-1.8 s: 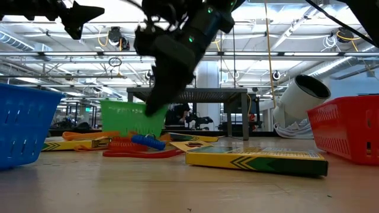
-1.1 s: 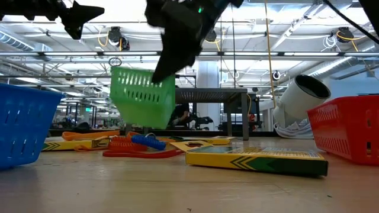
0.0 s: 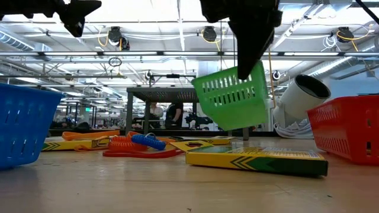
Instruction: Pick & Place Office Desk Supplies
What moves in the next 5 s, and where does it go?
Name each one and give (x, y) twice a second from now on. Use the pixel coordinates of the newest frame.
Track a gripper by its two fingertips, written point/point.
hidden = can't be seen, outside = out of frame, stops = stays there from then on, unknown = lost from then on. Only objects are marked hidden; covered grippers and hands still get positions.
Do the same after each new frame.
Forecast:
green plastic basket: (232, 96) (244, 100) (250, 117) (251, 127) stops
robot's left gripper: (101, 1)/outside (100, 0)/outside (100, 0)/outside (101, 5)/outside (98, 1)/outside outside outside outside stops
robot's right gripper: (245, 80)/(245, 80) (257, 76)/(257, 76) (258, 75)/(259, 77) (226, 39)/(230, 45) (151, 12)/(157, 24) (109, 37)/(113, 49) (97, 43)/(101, 52) (102, 56)/(105, 65) (100, 90)/(102, 94) (106, 116)/(111, 118) (111, 121)/(117, 123)

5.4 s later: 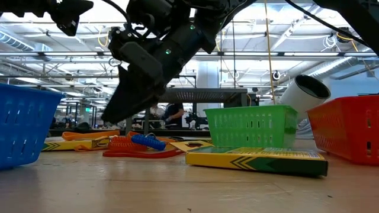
orange strap loop: (90, 135) (90, 135) (90, 135) (89, 135) (88, 135) (86, 134) (88, 129) (96, 96) (136, 42) (226, 14) (306, 54)
robot's left gripper: (93, 2)/outside (93, 3)/outside (93, 3)/outside (93, 3)/outside (93, 3)/outside (93, 3)/outside (92, 3)/outside (93, 3)/outside (92, 3)/outside (93, 0)/outside outside
robot's right gripper: (103, 115)/(110, 119) (99, 123)/(106, 126) (103, 128)/(110, 129) (103, 133)/(109, 134) (102, 133)/(107, 133) (103, 132)/(106, 133) (104, 137)/(104, 137) (107, 94)/(107, 94) (120, 27)/(120, 27) (228, 14)/(228, 14) (340, 71)/(340, 71)

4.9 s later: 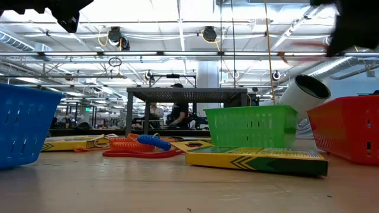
robot's left gripper: outside outside outside outside outside (108, 8)/outside outside (165, 1)/outside (185, 4)/outside (213, 38)/outside (186, 71)/(209, 34)
robot's right gripper: (321, 53)/(321, 53) outside (377, 105)/(372, 119) (349, 12)/(340, 38) outside outside outside outside/(321, 2) (327, 10)/(319, 16) stops

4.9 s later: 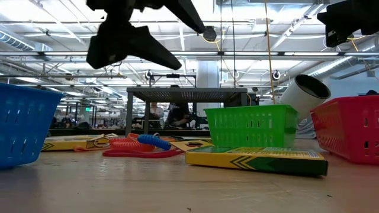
green plastic basket: (251, 127) (251, 127) (251, 127) (251, 127) (251, 127) (251, 127) (251, 127) (259, 128) (265, 129) stops
yellow and green crayon box: (253, 159) (253, 159) (253, 159) (253, 159) (253, 159) (261, 158) (287, 149) (279, 84) (256, 52) (227, 42) (195, 59)
robot's left gripper: (185, 66)/(207, 30) (191, 106)/(215, 74) (187, 117)/(211, 90) (179, 146)/(205, 124) (197, 156)/(226, 128) (211, 144)/(221, 135) (220, 135)/(220, 134) (252, 23)/(252, 23) (239, 3)/(239, 3) (222, 25)/(222, 25) (195, 32)/(195, 32)

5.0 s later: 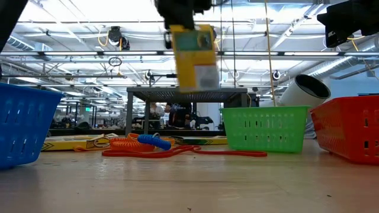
green plastic basket: (265, 129) (265, 129) (265, 129) (261, 129) (258, 129) (257, 129) stops
yellow and green crayon box: (195, 59) (237, 54) (249, 79) (244, 89) (241, 98) (240, 105) (239, 113) (249, 143) stops
robot's left gripper: (195, 32)/(195, 32) (221, 34)/(221, 34) (234, 54)/(234, 54) (238, 64)/(238, 64) (229, 68)/(229, 68) (231, 74)/(231, 74) (235, 86)/(235, 85) (235, 92)/(238, 86) (210, 85)/(215, 81) (176, 73)/(174, 65) (133, 58)/(116, 42)

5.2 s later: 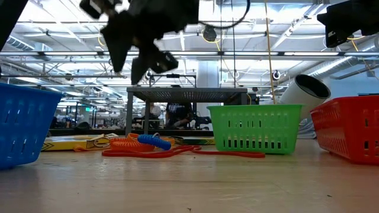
yellow and green crayon box: (70, 144) (70, 144) (70, 144) (65, 144) (62, 145) (65, 136) (86, 118) (140, 85) (209, 29) (241, 66) (239, 97)
thin orange cord lanyard: (92, 147) (92, 147) (92, 147) (92, 148) (92, 148) (92, 147) (97, 145) (107, 142) (91, 147) stops
robot's left gripper: (129, 87)/(113, 75) (111, 125)/(94, 117) (109, 142)/(91, 136) (99, 147)/(80, 141) (82, 143)/(81, 142) (86, 134)/(86, 134) (102, 104)/(101, 104) (149, 55)/(149, 55) (196, 6)/(196, 6) (230, 43)/(230, 43) (228, 71)/(228, 70)

